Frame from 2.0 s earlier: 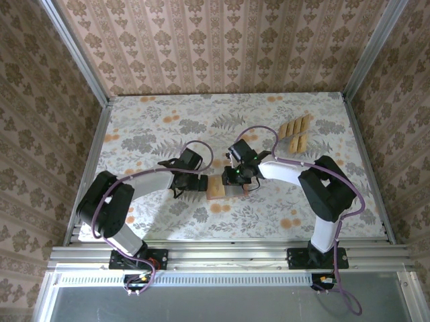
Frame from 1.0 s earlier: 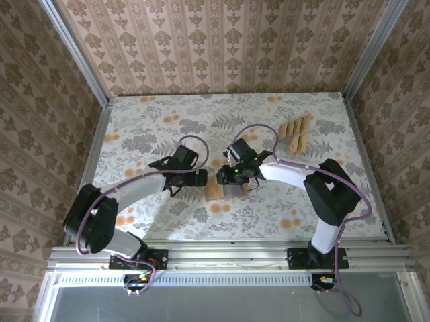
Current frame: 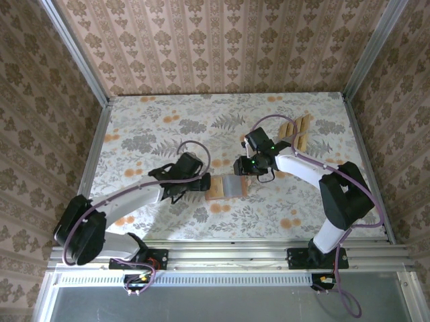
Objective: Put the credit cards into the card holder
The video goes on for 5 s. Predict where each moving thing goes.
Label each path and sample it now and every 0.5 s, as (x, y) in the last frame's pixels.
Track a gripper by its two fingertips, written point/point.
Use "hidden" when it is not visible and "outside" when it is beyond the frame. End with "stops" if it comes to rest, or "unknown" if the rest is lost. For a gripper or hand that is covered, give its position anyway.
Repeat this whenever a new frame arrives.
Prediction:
robot's left gripper: (181, 179)/(204, 179) (194, 179)/(217, 181) (197, 178)/(220, 180) (198, 179)/(221, 182) (198, 179)/(221, 182) (198, 179)/(221, 182) (198, 180)/(221, 183) (201, 180)/(224, 183) (203, 181)/(226, 185) stops
robot's right gripper: (237, 171)/(247, 171) (240, 174)/(244, 174) (239, 176)/(242, 175) (239, 176)/(242, 176) (236, 173)/(239, 173) (234, 173)/(237, 173) (235, 175)/(238, 175) (233, 176)/(235, 176) (231, 177)/(234, 177) (230, 176)/(233, 177) (234, 172)/(241, 172)

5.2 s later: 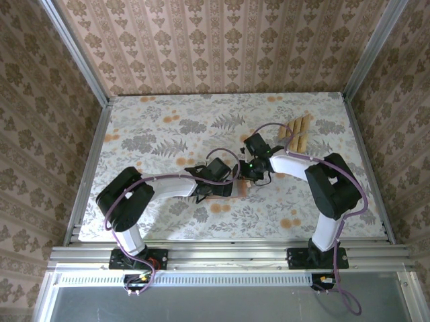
robot's left gripper: (203, 183)/(226, 187) (204, 183)/(226, 187) (203, 183)/(225, 187) (199, 179)/(222, 183) (197, 181)/(219, 184) (185, 171)/(208, 170) (174, 172)/(197, 169) (170, 175)/(193, 172) (174, 179)/(197, 176) (184, 185)/(207, 186) (184, 182)/(207, 184)
robot's right gripper: (235, 176)/(241, 177) (232, 178)/(238, 179) (229, 178)/(234, 180) (227, 178)/(232, 180) (224, 179)/(230, 181) (218, 179)/(224, 181) (203, 181)/(210, 183) (199, 183)/(207, 185) (207, 172)/(214, 174) (241, 156)/(248, 157) (291, 140)/(299, 142)

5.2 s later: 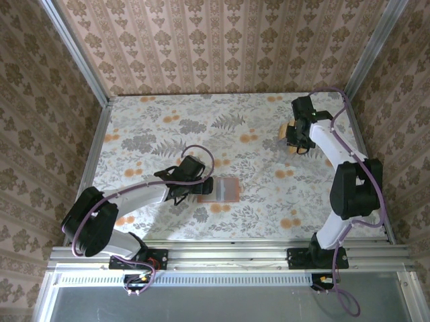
gold credit card: (294, 144) (294, 144) (293, 144) (293, 143) (292, 140) (291, 136) (270, 152) (246, 172) (226, 188) stops
robot's right gripper: (293, 142)/(300, 144) (293, 142)/(300, 143) (294, 144)/(298, 144) (294, 143)/(296, 144) (294, 142)/(294, 142) (295, 133)/(295, 133) (253, 159)/(253, 159) (226, 184)/(226, 184) (228, 188)/(229, 188) stops

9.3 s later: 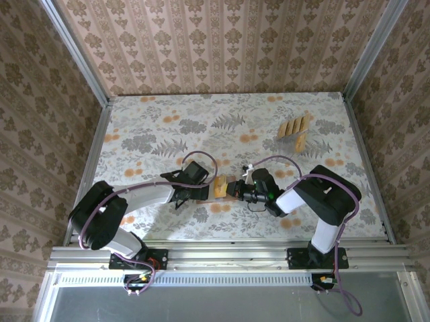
gold credit card: (220, 187) (221, 188) (221, 188) (219, 189) (217, 189) (216, 189) (216, 189) (216, 190) (216, 190) (214, 190) (209, 191)
robot's left gripper: (179, 187)/(202, 190) (179, 187)/(202, 190) (179, 187)/(202, 190) (179, 187)/(202, 190) (179, 187)/(202, 190) (179, 187)/(202, 190) (175, 186)/(199, 188) (162, 189)/(185, 188) (162, 193)/(185, 193) (165, 191)/(189, 192) (167, 190)/(190, 191)
robot's right gripper: (225, 188)/(225, 188) (225, 189)/(226, 190) (226, 191)/(226, 191) (224, 192)/(224, 192) (221, 191)/(221, 191) (217, 185)/(225, 189) (222, 182)/(232, 184) (227, 183)/(229, 183) (225, 187)/(226, 187) (221, 187)/(222, 187) (213, 188)/(215, 187)

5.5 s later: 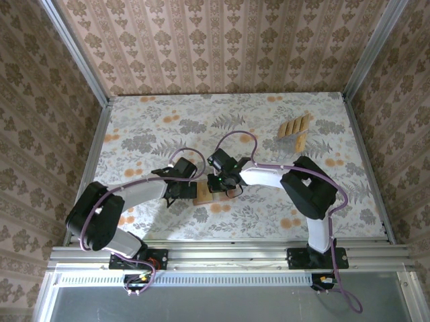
robot's left gripper: (167, 190)/(190, 191) (163, 189)/(186, 188) (165, 192)/(188, 192) (166, 192)/(189, 192) (167, 191)/(190, 191) (172, 181)/(195, 181) (186, 178)/(207, 179) (192, 178)/(213, 179) (193, 181)/(214, 181) (193, 181)/(214, 181) (197, 179)/(216, 178)
robot's right gripper: (211, 188)/(212, 188) (213, 187)/(215, 187) (212, 190)/(213, 190) (210, 193)/(212, 193) (211, 189)/(215, 189) (230, 182)/(241, 182) (239, 185)/(248, 185) (243, 187)/(245, 187) stops

